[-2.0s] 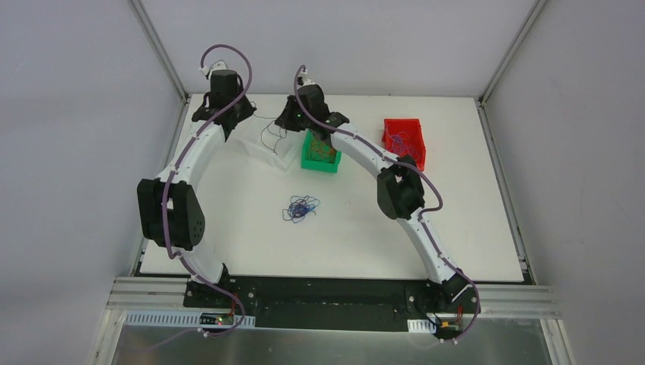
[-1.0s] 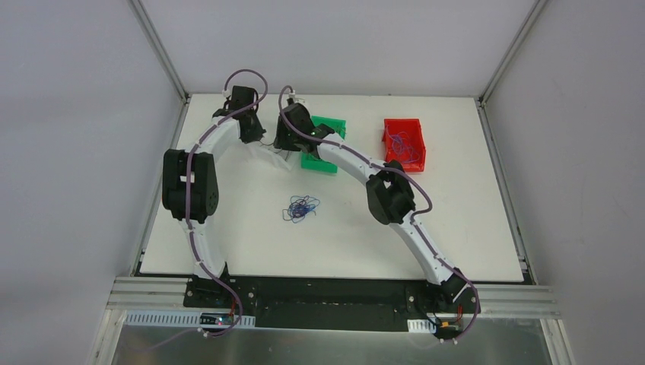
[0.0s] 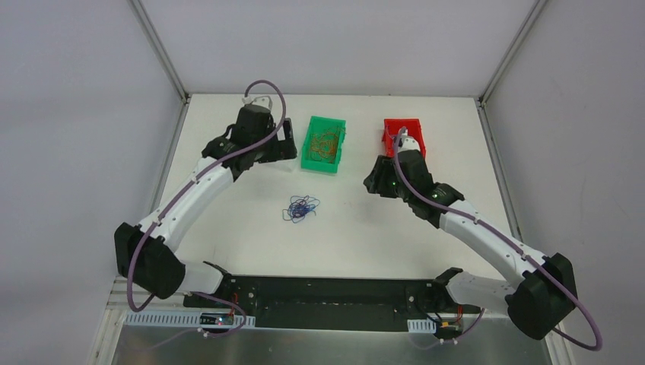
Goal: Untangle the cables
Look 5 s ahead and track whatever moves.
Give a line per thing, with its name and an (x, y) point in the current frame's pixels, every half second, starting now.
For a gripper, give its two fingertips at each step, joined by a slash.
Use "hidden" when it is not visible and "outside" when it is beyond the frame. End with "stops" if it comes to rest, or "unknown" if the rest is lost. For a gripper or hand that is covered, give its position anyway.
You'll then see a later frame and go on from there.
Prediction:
thin blue cable: (302, 209) (302, 209) (302, 209) (304, 209) (309, 211) (321, 218) (322, 223) (322, 224) (322, 224) (326, 223) (355, 214)
thin black cable: (298, 209) (298, 209) (298, 209) (301, 210) (306, 213) (318, 220) (319, 225) (319, 226) (319, 226) (322, 227) (350, 215)
thin purple cable: (300, 210) (300, 210) (300, 210) (303, 211) (307, 214) (320, 221) (320, 226) (321, 226) (321, 226) (323, 226) (353, 215)
robot's left gripper: (265, 153)/(294, 149) (270, 200)/(298, 198) (282, 208)/(304, 206) (290, 214)/(300, 213) (300, 214)/(300, 214) (316, 220)/(317, 221) (302, 213)/(320, 218) (302, 219)/(319, 224) (305, 227)/(318, 232) (312, 229)/(312, 229) (286, 216)/(286, 216)
robot's right gripper: (365, 181)/(378, 182) (363, 194)/(375, 196) (355, 198)/(366, 199) (345, 206)/(356, 207) (342, 205)/(353, 206) (342, 204)/(352, 205) (341, 204)/(352, 205) (328, 208)/(338, 209) (327, 212)/(338, 212) (334, 210)/(334, 210) (373, 195)/(373, 195)

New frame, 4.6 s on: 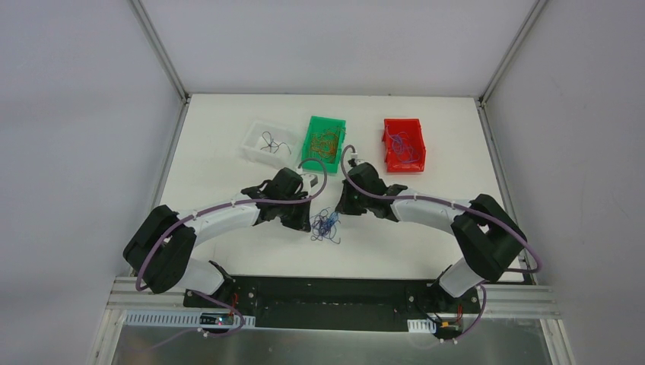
thin blue cable: (326, 223) (360, 213) (364, 212) (358, 216) (357, 215) (358, 211) (362, 209) (343, 210) (319, 212) (319, 212) (343, 208)
thin black cable: (322, 227) (355, 213) (359, 212) (354, 216) (352, 216) (333, 211) (307, 208) (299, 209) (297, 209) (297, 209) (290, 206)
thin purple cable: (324, 226) (358, 213) (362, 212) (356, 216) (354, 216) (339, 212) (318, 209) (309, 212) (305, 214) (306, 214) (299, 210)
robot's left gripper: (311, 228)/(311, 228) (283, 215)/(283, 215) (305, 216)/(322, 222) (335, 210)/(348, 226) (347, 222)/(348, 223) (322, 212)/(322, 212) (275, 199)/(275, 199) (276, 204)/(276, 204) (283, 205)/(283, 205) (282, 207)/(282, 207) (262, 201)/(262, 201)
robot's right gripper: (337, 209)/(337, 209) (378, 195)/(378, 195) (373, 199)/(373, 199) (364, 200)/(364, 200) (365, 200)/(365, 200) (385, 199)/(385, 199) (415, 201)/(415, 201) (394, 191)/(414, 203) (337, 207)/(355, 216) (319, 206)/(331, 216) (365, 201)/(365, 201)

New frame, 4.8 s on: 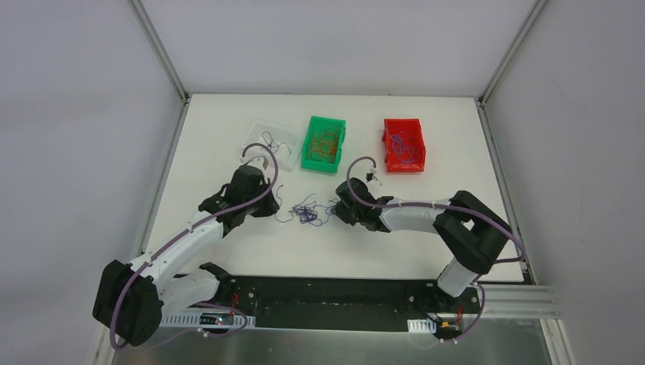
thin blue cable: (321, 212) (369, 203) (402, 191) (410, 158) (410, 149) (407, 148) stops
thin black cable: (297, 209) (282, 203) (273, 200) (275, 200) (277, 200) (277, 200) (278, 201) (285, 203) (295, 206) (304, 210) (309, 217)
thin purple cable: (307, 214) (289, 205) (278, 198) (280, 198) (280, 198) (281, 198) (281, 199) (286, 205) (292, 213) (299, 221) (316, 226)
robot's left gripper: (278, 205)/(278, 205) (243, 199)/(243, 199) (254, 201)/(254, 201) (269, 201)/(269, 201) (272, 202)/(272, 202) (275, 204)/(275, 204) (276, 204)/(276, 204) (277, 204)/(277, 204) (284, 208)/(284, 208) (319, 199)/(319, 199) (303, 198)/(303, 198)
robot's right gripper: (333, 209)/(333, 209) (410, 194)/(410, 194) (415, 195)/(415, 195) (427, 153)/(427, 153) (442, 111)/(442, 111) (440, 106)/(440, 106) (417, 128)/(417, 128) (402, 142)/(406, 144) (400, 131)/(418, 139) (384, 162)/(403, 170) (340, 198)/(355, 200)

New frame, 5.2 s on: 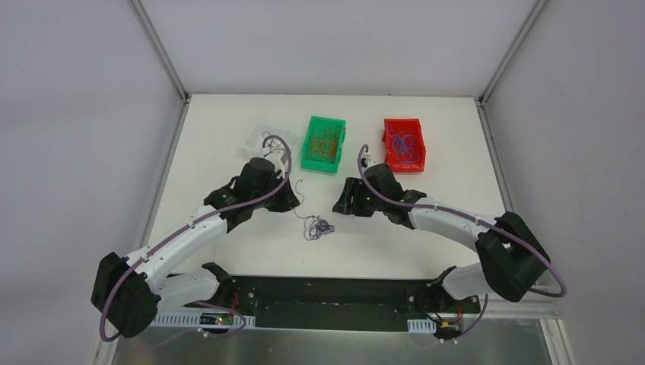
thin black cable: (311, 220) (311, 221) (311, 221) (313, 220) (333, 214) (363, 207) (364, 207) (369, 209) (365, 208) (362, 208) (334, 204)
thin purple cable: (321, 228) (321, 228) (322, 228) (323, 226) (348, 219) (380, 210) (379, 210) (379, 210) (373, 210) (368, 210) (341, 206)
robot's left gripper: (299, 202)/(299, 202) (296, 205)/(296, 205) (296, 206)/(296, 206) (296, 207)/(296, 207) (262, 192)/(262, 192) (263, 189)/(268, 188) (318, 206)/(333, 209) (348, 206)/(360, 209) (352, 209)/(364, 211) (361, 209)/(361, 209) (327, 202)/(327, 202)
robot's right gripper: (334, 208)/(345, 209) (335, 224)/(346, 224) (326, 231)/(341, 229) (329, 227)/(333, 227) (357, 212)/(358, 212) (380, 215)/(386, 217) (379, 204)/(391, 208) (387, 211)/(392, 213) (376, 210)/(376, 210) (371, 213)/(371, 213) (382, 215)/(392, 220)

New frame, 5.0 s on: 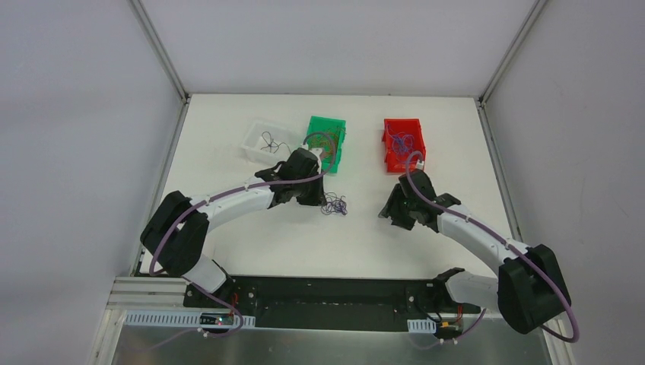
thin black cable: (332, 204) (334, 207) (331, 209) (329, 210) (325, 212) (324, 212) (322, 210) (322, 196) (274, 206) (279, 209) (283, 211)
thin purple cable: (339, 206) (341, 209) (339, 210) (338, 211) (335, 213) (334, 213) (337, 210) (356, 189) (299, 203) (301, 205) (303, 208)
robot's left gripper: (327, 203)/(327, 203) (328, 208)/(328, 208) (324, 214)/(324, 214) (322, 215)/(322, 215) (317, 214)/(317, 214) (317, 214)/(317, 214) (313, 213)/(313, 213) (285, 196)/(285, 196) (260, 202)/(260, 202) (270, 203)/(270, 203) (266, 204)/(273, 202)
robot's right gripper: (380, 215)/(391, 221) (348, 204)/(359, 205) (335, 205)/(344, 203) (337, 199)/(339, 199) (334, 205)/(340, 203) (330, 208)/(333, 207) (335, 206)/(335, 206) (379, 190)/(379, 190) (407, 200)/(408, 201) (333, 202)/(348, 203) (312, 201)/(324, 199)

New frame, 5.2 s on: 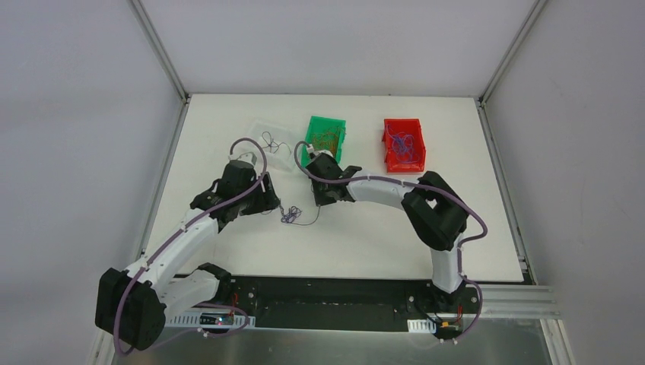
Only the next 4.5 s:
thin black cable: (285, 213) (283, 214) (282, 214) (276, 204) (257, 194) (257, 188) (269, 173) (271, 140) (273, 119) (275, 139)
thin purple cable: (303, 210) (303, 212) (307, 213) (321, 213) (348, 212) (360, 210) (353, 207) (347, 207) stops
robot's left gripper: (262, 205)/(279, 202) (284, 204)/(301, 207) (296, 212)/(296, 212) (272, 184)/(272, 184) (241, 177)/(241, 177) (261, 179)/(261, 179) (275, 170)/(275, 170) (275, 127)/(275, 127) (274, 100)/(274, 100) (275, 138)/(275, 138)
robot's right gripper: (319, 201)/(319, 201) (323, 203)/(323, 203) (329, 207)/(329, 207) (366, 217)/(366, 217) (408, 210)/(408, 210) (399, 208)/(399, 208) (377, 197)/(377, 197) (367, 204)/(367, 204) stops

